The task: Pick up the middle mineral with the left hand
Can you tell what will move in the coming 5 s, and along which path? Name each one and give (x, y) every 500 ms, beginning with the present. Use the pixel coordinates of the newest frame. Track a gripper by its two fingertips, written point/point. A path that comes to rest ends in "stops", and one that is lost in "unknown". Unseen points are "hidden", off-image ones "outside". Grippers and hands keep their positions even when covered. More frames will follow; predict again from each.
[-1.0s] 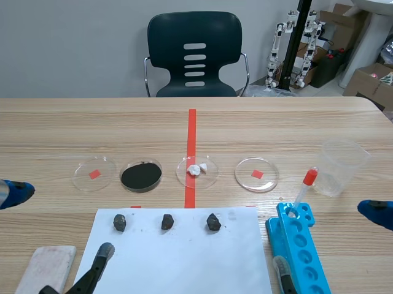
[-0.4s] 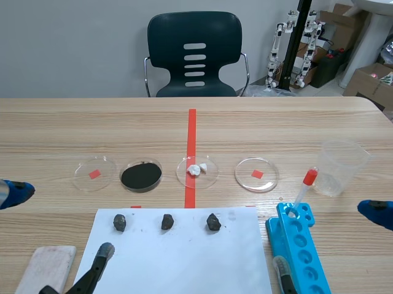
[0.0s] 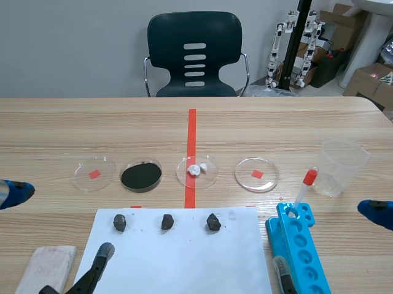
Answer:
dark gray mineral rock: (167, 222) (167, 222) (167, 222) hidden (167, 222) (167, 222) (167, 222) hidden hidden hidden (131, 148)
robot's left gripper: (26, 194)/(99, 241) (55, 209)/(121, 242) (85, 203)/(142, 211) (130, 198)/(183, 205) (139, 204)/(189, 210) (146, 213)/(190, 219) (154, 218)/(184, 222) (164, 218)/(173, 220) (163, 210)/(170, 211) (126, 154)/(134, 154) (123, 141)/(131, 144)

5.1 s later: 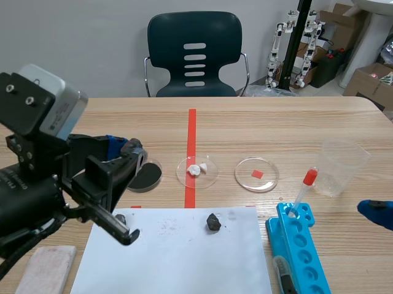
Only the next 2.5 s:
dark gray mineral rock: (131, 148) (123, 186) (116, 199) (111, 202) stops
robot's left gripper: (126, 146)/(134, 150) (119, 182)/(127, 188) (106, 194)/(114, 203) stops

